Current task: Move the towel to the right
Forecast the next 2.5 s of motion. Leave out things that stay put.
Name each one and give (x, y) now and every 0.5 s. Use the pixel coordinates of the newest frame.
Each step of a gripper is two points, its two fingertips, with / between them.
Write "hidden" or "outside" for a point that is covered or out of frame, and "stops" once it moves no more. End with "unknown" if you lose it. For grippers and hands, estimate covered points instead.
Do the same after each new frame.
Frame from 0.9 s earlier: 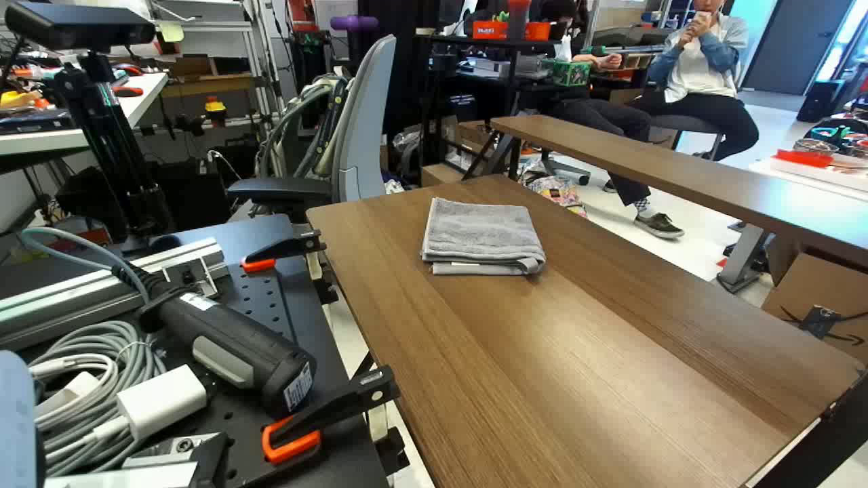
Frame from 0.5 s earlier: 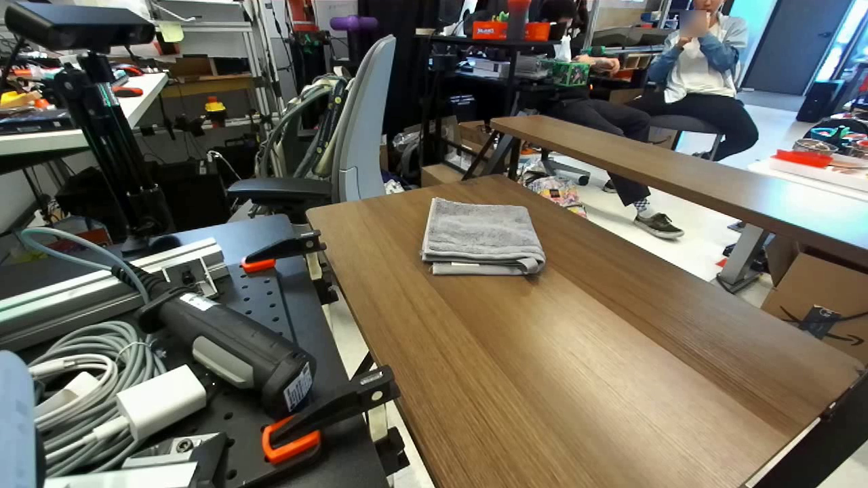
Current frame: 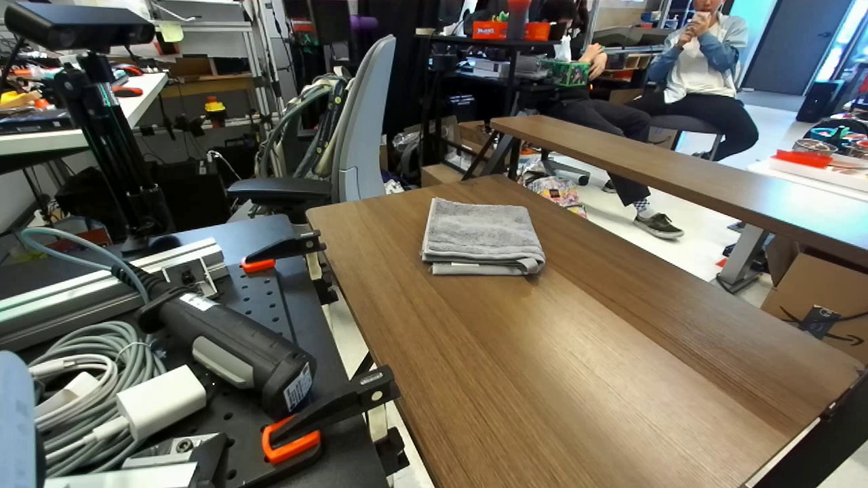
folded gray towel: (481, 237) (481, 237) (481, 237) (481, 237) (481, 237) (504, 258)
robot gripper: outside (434, 175)/(408, 160) (455, 193)/(432, 171) (487, 219)/(468, 189) (491, 245)/(473, 213) (516, 268)/(496, 233)

